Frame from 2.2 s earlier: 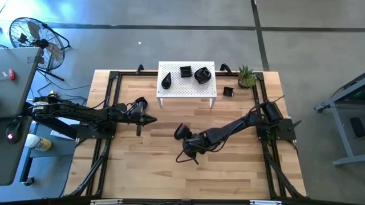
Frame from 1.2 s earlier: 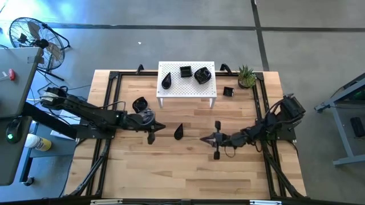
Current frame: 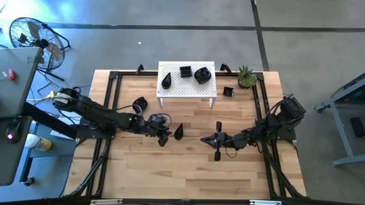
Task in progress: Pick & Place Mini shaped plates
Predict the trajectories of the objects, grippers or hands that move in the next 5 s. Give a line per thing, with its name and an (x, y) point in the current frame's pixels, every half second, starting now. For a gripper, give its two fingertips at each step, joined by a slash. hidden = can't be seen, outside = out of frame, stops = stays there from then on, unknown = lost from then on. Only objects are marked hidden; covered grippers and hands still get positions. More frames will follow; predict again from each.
black teardrop-shaped mini plate: (179, 132) (179, 132) (179, 132) (179, 132) (181, 133) (182, 131) (175, 106) (168, 81) stops
robot's left gripper: (169, 129)/(172, 132) (174, 128)/(178, 131) (178, 127)/(181, 130) (179, 128)/(182, 131) (181, 131)/(181, 132) (182, 127)/(182, 127) (172, 95)/(172, 95) (169, 79)/(169, 79) (166, 77)/(166, 77) (166, 76)/(167, 77) (165, 73)/(168, 75)

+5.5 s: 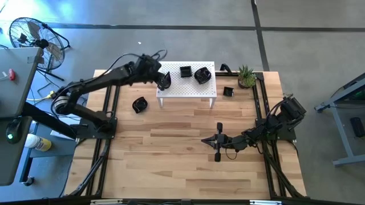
black rounded mini plate: (140, 105) (140, 105) (140, 105) (140, 105) (140, 106) (139, 107) (139, 108) (155, 130) (170, 138) (180, 133) (182, 130)
robot's left gripper: (165, 75)/(165, 75) (162, 94)/(162, 94) (140, 95)/(140, 95) (135, 95)/(136, 96) (136, 98)/(139, 100) (138, 100)/(138, 100) (135, 102)/(135, 102) (146, 120)/(146, 120) (169, 137)/(169, 137) (175, 128)/(175, 128) (175, 126)/(176, 127)
robot's right gripper: (201, 141)/(201, 141) (202, 142)/(202, 142) (202, 142)/(202, 142) (202, 144)/(202, 143) (202, 144)/(202, 143) (202, 144)/(202, 143) (202, 144)/(202, 143) (203, 147)/(203, 147) stops

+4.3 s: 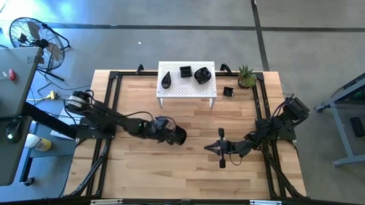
black rounded mini plate: (178, 136) (182, 130) (182, 130) (182, 131) (182, 131) (182, 131) (182, 132) (183, 135) (185, 135) (194, 131) (198, 127)
robot's left gripper: (173, 131)/(173, 131) (176, 125)/(176, 125) (175, 127)/(176, 128) (173, 126)/(173, 127) (164, 125)/(164, 125) stops
robot's right gripper: (204, 149)/(204, 149) (205, 149)/(205, 149) (205, 148)/(205, 148) (203, 143)/(204, 143) (196, 141)/(197, 138) (191, 129)/(193, 128) (188, 130)/(190, 129) (189, 131)/(189, 131) (189, 128)/(189, 128) (205, 124)/(205, 124) (204, 127)/(206, 126)

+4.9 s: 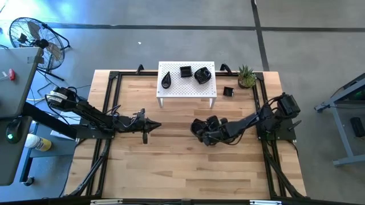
black rounded mini plate: (198, 127) (198, 129) (191, 130) (197, 86) (205, 65) (202, 71) (202, 74) stops
robot's right gripper: (204, 126)/(207, 125) (202, 127)/(203, 126) (196, 125)/(196, 125) (203, 86)/(203, 86) (212, 68)/(212, 68) (209, 73)/(210, 73) (210, 73)/(211, 74) (210, 74)/(211, 74) (212, 72)/(212, 72) (205, 74)/(205, 74) (208, 75)/(208, 75)

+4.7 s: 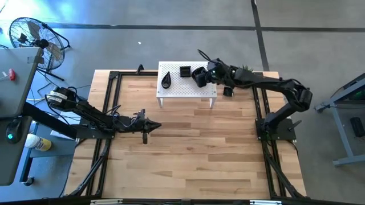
black square mini plate: (228, 92) hidden hidden (228, 92) (228, 92) (228, 92) (228, 92) (227, 92) (226, 90) (226, 83) (217, 71)
robot's right gripper: (205, 74)/(205, 74) (209, 74)/(209, 74) (218, 70)/(218, 70) (231, 94)/(231, 94) (235, 96)/(237, 96) (234, 94)/(236, 94) (232, 94)/(234, 94) (231, 93)/(231, 93) (229, 90)/(229, 90) (232, 84)/(232, 84) (230, 70)/(230, 70)

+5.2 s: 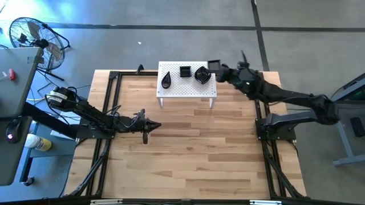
black square mini plate: (214, 66) (195, 68) (184, 70) stops
robot's left gripper: (161, 125)/(161, 125) (161, 125)/(161, 125) (161, 125)/(161, 125) (161, 125)/(161, 125) (161, 125)/(161, 125) (162, 127)/(162, 127) (162, 125)/(162, 125) (159, 112)/(159, 112) (153, 109)/(153, 109) (146, 107)/(146, 107) (144, 104)/(144, 104)
robot's right gripper: (221, 67)/(221, 67) (196, 67)/(196, 67) (191, 69)/(191, 69) (189, 69)/(189, 69) (188, 70)/(189, 70) (191, 87)/(191, 86) (213, 111)/(213, 111) (224, 113)/(224, 113) (229, 109)/(229, 109) (233, 105)/(233, 105) (234, 100)/(234, 100)

